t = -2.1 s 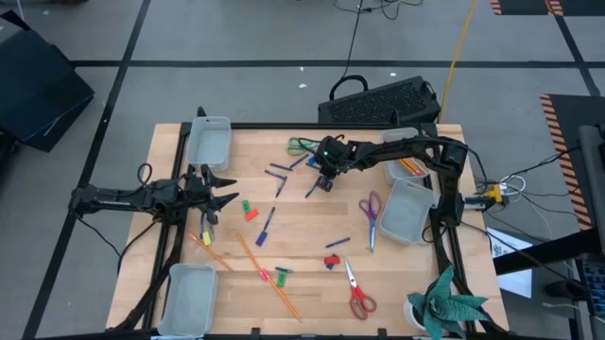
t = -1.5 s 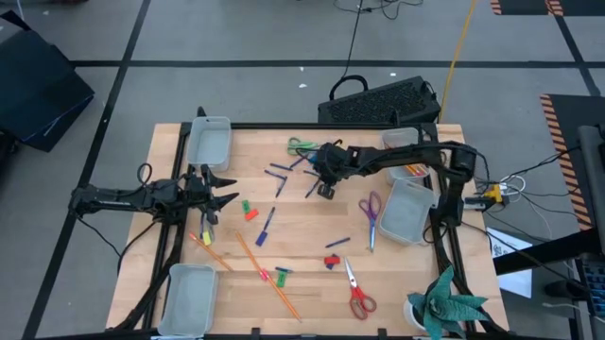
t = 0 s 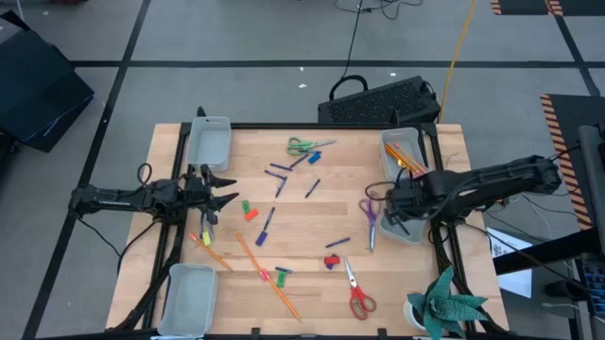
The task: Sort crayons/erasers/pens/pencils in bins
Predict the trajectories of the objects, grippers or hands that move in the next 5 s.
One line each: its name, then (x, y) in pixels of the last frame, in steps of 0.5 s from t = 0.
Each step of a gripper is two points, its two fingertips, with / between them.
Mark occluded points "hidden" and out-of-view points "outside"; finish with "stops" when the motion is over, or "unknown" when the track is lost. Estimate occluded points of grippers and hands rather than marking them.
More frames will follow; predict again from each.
blue crayon: (313, 188) (313, 188) (313, 188) (313, 188) hidden hidden hidden hidden hidden (388, 225) (388, 225)
robot's right gripper: (403, 213)/(409, 211) (333, 192)/(336, 188) (302, 196)/(304, 188) (309, 195)/(307, 187) (313, 190)/(313, 187) (313, 192)/(313, 191) (333, 209)/(333, 207) (391, 211)/(393, 210) (398, 213)/(404, 211) (329, 214)/(331, 208) (331, 248)/(330, 241)

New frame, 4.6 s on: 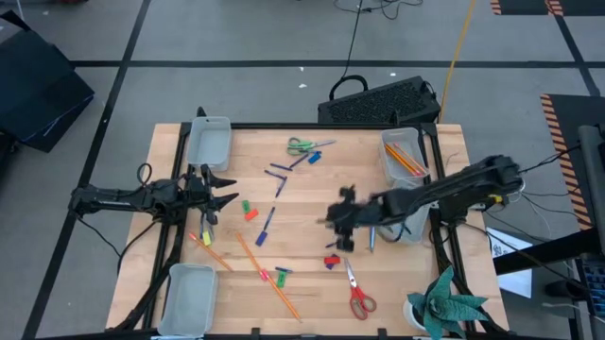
blue crayon: (337, 243) hidden hidden hidden hidden hidden (398, 221) stops
robot's right gripper: (325, 228)/(326, 221) (333, 247)/(332, 241) (341, 243)/(340, 241) (336, 237)/(336, 235) (387, 199)/(388, 198) (399, 211)/(400, 210) (380, 201)/(386, 197) (310, 213)/(311, 207) (288, 274)/(288, 268) (288, 275)/(288, 266) (287, 270)/(288, 264)

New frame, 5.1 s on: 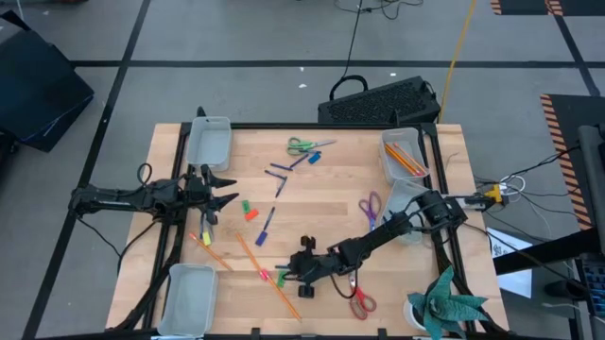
blue crayon: (285, 267) hidden hidden hidden hidden (410, 221) stops
purple scissors: (371, 218) (371, 218) (371, 218) (371, 218) (371, 218) (371, 218) (371, 218) (371, 218) (371, 219) (361, 215) (318, 202)
robot's right gripper: (288, 268)/(289, 262) (289, 262)/(289, 261) (317, 233)/(317, 231) (404, 209)/(405, 208) (407, 220)/(410, 217) (384, 209)/(389, 203) (359, 205)/(363, 199) (361, 209)/(365, 204) (360, 211)/(362, 208) (353, 207)/(354, 207) (309, 197)/(309, 196)

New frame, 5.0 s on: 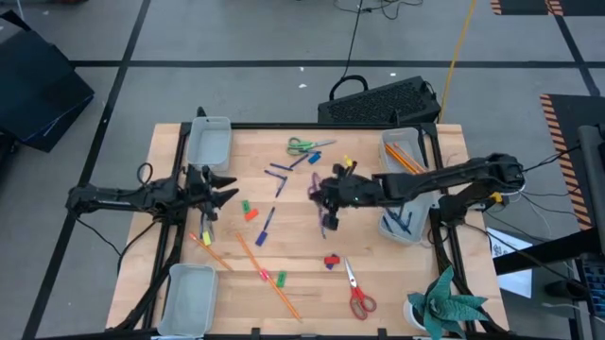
purple scissors: (318, 202) (287, 217) (274, 226) (273, 215) (272, 204) (270, 193) hidden hidden hidden (212, 144) hidden
robot's left gripper: (238, 181)/(239, 191) (250, 199)/(246, 215) (272, 228)/(263, 242) (282, 242)/(274, 252) (277, 248)/(276, 248) (267, 208)/(267, 209) (230, 141)/(231, 141) (208, 146)/(209, 146) (204, 150)/(208, 152) (198, 154)/(206, 157) (240, 160)/(246, 166)
robot's right gripper: (309, 197)/(309, 196) (286, 225)/(286, 224) (276, 238)/(276, 237) (276, 238)/(276, 237) (277, 241)/(276, 236) (288, 236)/(289, 217) (302, 247)/(301, 229) (310, 264)/(308, 247) (317, 279)/(313, 262) (314, 266)/(314, 250) (332, 282)/(337, 268)

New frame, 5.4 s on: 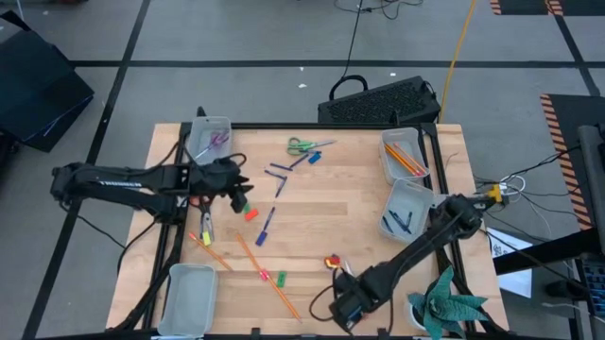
red scissors: (358, 292) hidden (358, 292) (357, 286) (340, 249) (324, 214) (317, 193) (315, 186) (315, 183) (314, 182) hidden
robot's left gripper: (250, 180)/(254, 187) (256, 182)/(260, 189) (255, 187)/(259, 194) (255, 189)/(259, 197) (256, 188)/(259, 195) (283, 192)/(286, 208) (301, 180)/(303, 197) (319, 173)/(324, 189) (320, 172)/(321, 173) (319, 170)/(319, 171) (320, 182)/(320, 184)
robot's right gripper: (354, 314)/(362, 305) (370, 303)/(376, 297) (373, 299)/(378, 295) (374, 297)/(375, 296) (349, 257)/(350, 256) (328, 213)/(329, 212) (325, 184)/(326, 183) (325, 179)/(326, 178) (325, 179)/(327, 178) (321, 201)/(328, 190) (317, 192)/(325, 181)

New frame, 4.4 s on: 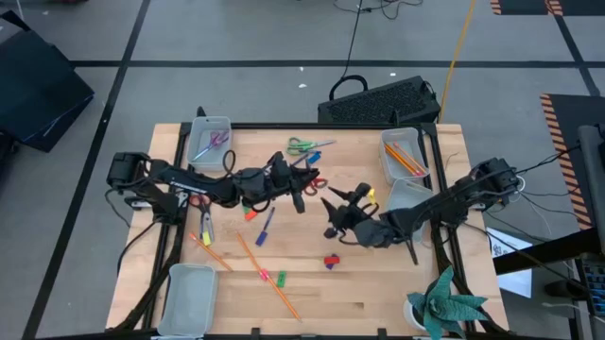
red scissors: (314, 182) hidden hidden hidden (199, 141) (200, 143) stops
robot's left gripper: (319, 170)/(319, 172) (320, 182)/(321, 184) (291, 156)/(292, 157) (221, 129)/(222, 129) (201, 136)/(203, 137) (201, 137)/(202, 138) (199, 135)/(206, 140) (227, 143)/(235, 149) (252, 166)/(256, 175) (252, 161)/(257, 169) (252, 161)/(257, 169)
robot's right gripper: (322, 197)/(329, 187) (316, 195)/(325, 184) (313, 212)/(319, 200) (313, 221)/(319, 208) (309, 218)/(315, 205) (313, 228)/(318, 215) (312, 219)/(317, 206) (298, 184)/(302, 172) (305, 147)/(308, 138) (320, 149)/(322, 140) (333, 152)/(333, 150)

